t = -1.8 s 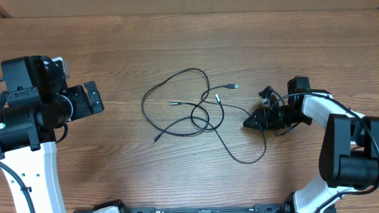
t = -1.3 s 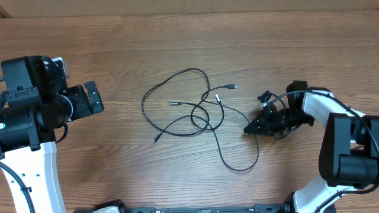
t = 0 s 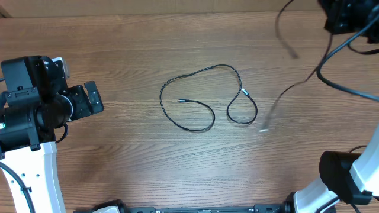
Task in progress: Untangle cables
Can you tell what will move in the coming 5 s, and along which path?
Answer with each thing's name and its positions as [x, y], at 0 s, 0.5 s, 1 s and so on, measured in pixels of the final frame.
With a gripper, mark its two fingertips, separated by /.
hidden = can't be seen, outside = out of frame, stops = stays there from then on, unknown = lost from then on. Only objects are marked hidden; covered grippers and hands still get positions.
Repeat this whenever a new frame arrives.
black cable with black plugs: [301, 59] [322, 56] [339, 82] [361, 118] [361, 126] [354, 122] [349, 119] stops
robot's right gripper: outside outside outside outside outside outside [347, 62]/[358, 84] [274, 65]/[293, 73] [232, 93]/[253, 91] [223, 114]/[240, 113] [219, 122]/[234, 122]

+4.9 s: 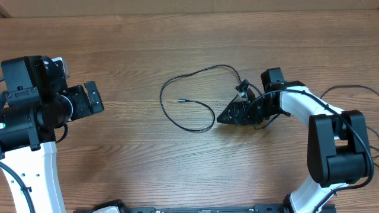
black cable with silver plugs: [208, 99] [208, 99] [200, 102] [200, 102] [200, 102] [200, 102] [202, 103] [213, 99] [252, 67] [297, 48] [345, 37]
robot's right gripper: [219, 120]/[234, 120] [212, 123]/[227, 122] [190, 130]/[208, 126] [197, 120]/[216, 123] [207, 119]/[224, 121] [210, 124]/[226, 123] [215, 124]/[224, 124] [220, 124]/[220, 124] [256, 57]/[256, 57] [368, 28]/[368, 28] outside

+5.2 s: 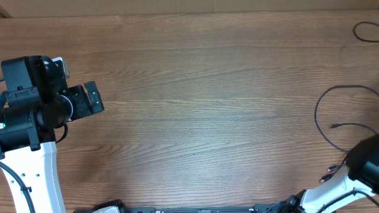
black cable with silver plugs: [367, 32] [354, 70] stops
robot's left gripper: [63, 106]/[99, 95] [63, 106]/[99, 95] [63, 106]/[99, 95] [63, 106]/[99, 95] [63, 106]/[99, 95] [63, 106]/[99, 95] [62, 107]/[98, 95] [70, 96]/[105, 86] [93, 101]/[125, 101] [92, 122]/[119, 116] [102, 126]/[131, 123]
robot's right gripper: outside [369, 45]/outside [355, 27]/outside [281, 46]/[311, 59] [271, 50]/[301, 60] stops

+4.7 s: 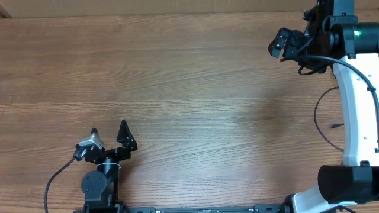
robot's left gripper: [97, 129]/[124, 121] [102, 126]/[132, 123] stops
robot's right gripper: [271, 50]/[301, 61] [271, 50]/[301, 61] [271, 50]/[301, 61] [271, 50]/[301, 61] [272, 40]/[302, 50] [255, 53]/[284, 57] [261, 85]/[289, 81] [266, 110]/[293, 104] [264, 117]/[291, 113] [263, 123]/[295, 116] [269, 121]/[302, 117]

